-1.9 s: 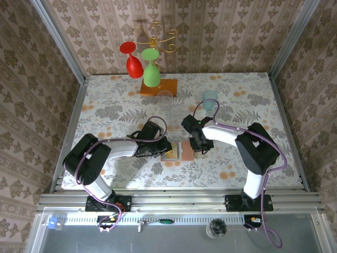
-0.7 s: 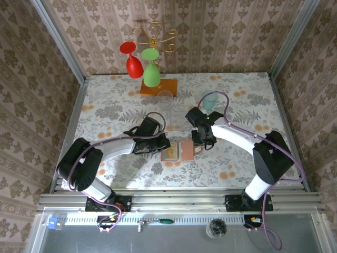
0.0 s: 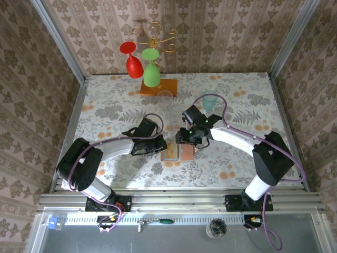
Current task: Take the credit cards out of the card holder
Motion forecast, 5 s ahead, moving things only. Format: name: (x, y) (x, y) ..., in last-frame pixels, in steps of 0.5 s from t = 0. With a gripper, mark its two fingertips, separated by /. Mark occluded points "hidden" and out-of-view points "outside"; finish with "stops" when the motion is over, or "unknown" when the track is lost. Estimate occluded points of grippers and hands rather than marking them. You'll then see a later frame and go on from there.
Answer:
robot's right gripper: (178, 141)/(184, 142) (173, 146)/(178, 147) (174, 149)/(177, 150) (175, 148)/(178, 149) (175, 147)/(178, 148) (174, 148)/(178, 149) (177, 150)/(180, 150) (179, 148)/(183, 148) (179, 150)/(182, 150) stops

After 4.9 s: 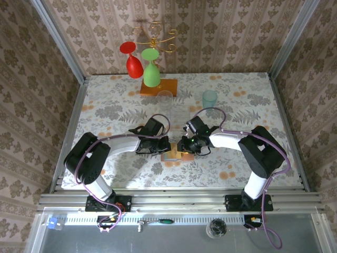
gold credit card: (175, 151) (177, 151) (178, 151) (178, 150) (177, 150) (179, 149) (181, 148) (185, 143) (188, 132) (185, 122) (183, 122)
robot's left gripper: (170, 150)/(170, 150) (170, 150)/(170, 150) (169, 150)/(169, 150) (169, 150)/(169, 150) (169, 150)/(169, 150) (168, 149)/(168, 149) (168, 149)/(168, 149) (167, 150)/(168, 149) (161, 147)/(165, 146) (158, 152)/(163, 150) (159, 154)/(164, 152)
robot's right gripper: (178, 150)/(181, 151) (179, 151)/(180, 151) (182, 150)/(183, 150) (184, 149)/(184, 150) (181, 148)/(182, 149) (181, 149)/(181, 149) (184, 148)/(184, 148) (189, 143)/(189, 143) (192, 132)/(192, 132) (187, 119)/(187, 119) (183, 115)/(183, 115)

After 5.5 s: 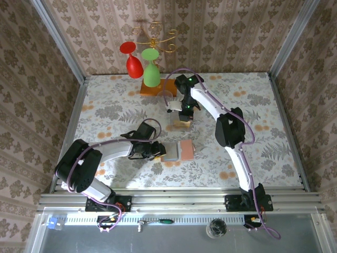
robot's left gripper: (160, 156)/(165, 154) (159, 154)/(163, 152) (158, 154)/(162, 152) (158, 150)/(161, 149) (159, 148)/(161, 147) (159, 148)/(161, 147) (161, 146)/(163, 145) (163, 148)/(163, 148) stops
robot's right gripper: (183, 121)/(183, 121) (182, 124)/(182, 123) (183, 122)/(183, 119) (181, 112)/(183, 110) (182, 124)/(185, 123) (176, 140)/(179, 139) (179, 145)/(182, 145) (176, 147)/(180, 147) (175, 149)/(178, 149) (173, 150)/(176, 150) (173, 149)/(176, 150)

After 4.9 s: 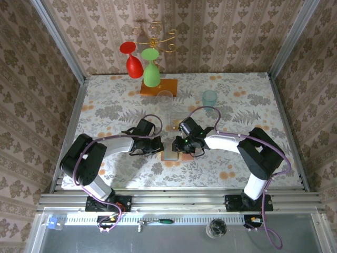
robot's left gripper: (163, 150)/(163, 149) (162, 149)/(163, 149) (162, 149)/(162, 149) (162, 145)/(164, 144) (166, 147)/(169, 145) (169, 146)/(171, 145) (176, 143)/(180, 142) (183, 147)/(188, 145) (184, 150)/(190, 148) (185, 150)/(191, 148) (185, 145)/(191, 143)
robot's right gripper: (173, 150)/(176, 150) (174, 149)/(176, 150) (176, 151)/(178, 151) (176, 151)/(178, 151) (176, 151)/(178, 151) (176, 151)/(179, 151) (184, 148)/(186, 148) (193, 150)/(197, 151) (196, 152)/(202, 153) (195, 151)/(203, 152) (196, 151)/(205, 153)

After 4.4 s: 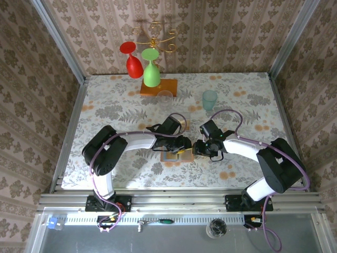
robot's left gripper: (185, 150)/(191, 148) (185, 147)/(191, 145) (175, 142)/(180, 139) (168, 147)/(171, 145) (167, 150)/(170, 149) (168, 150)/(170, 149) (167, 149)/(170, 148) (167, 149)/(170, 148) (167, 149)/(169, 148) (170, 149)/(171, 149) (171, 150)/(171, 150)
robot's right gripper: (195, 152)/(202, 153) (197, 152)/(205, 153) (192, 145)/(201, 147) (185, 146)/(193, 147) (179, 147)/(186, 148) (176, 147)/(181, 148) (176, 148)/(180, 149) (179, 148)/(183, 149) stops

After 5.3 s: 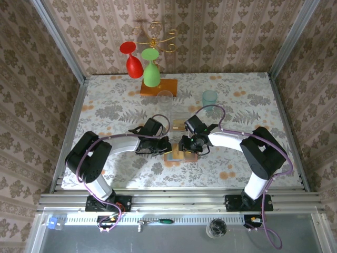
gold credit card: (178, 151) (177, 151) (177, 151) (178, 150) (181, 150) (183, 149) (184, 147) (188, 144) (189, 139) (185, 126) (181, 121)
robot's left gripper: (171, 150)/(171, 150) (171, 150)/(171, 150) (171, 150)/(171, 150) (171, 150)/(171, 150) (170, 150)/(171, 149) (170, 146)/(172, 145) (167, 145)/(168, 145) (164, 146)/(166, 145) stops
robot's right gripper: (180, 149)/(185, 150) (179, 150)/(182, 151) (180, 149)/(181, 150) (182, 148)/(183, 148) (184, 147)/(185, 147) (186, 147)/(186, 147) (186, 143)/(186, 143) (188, 142)/(188, 142) (189, 138)/(189, 138) (184, 123)/(184, 123) (180, 116)/(180, 116)

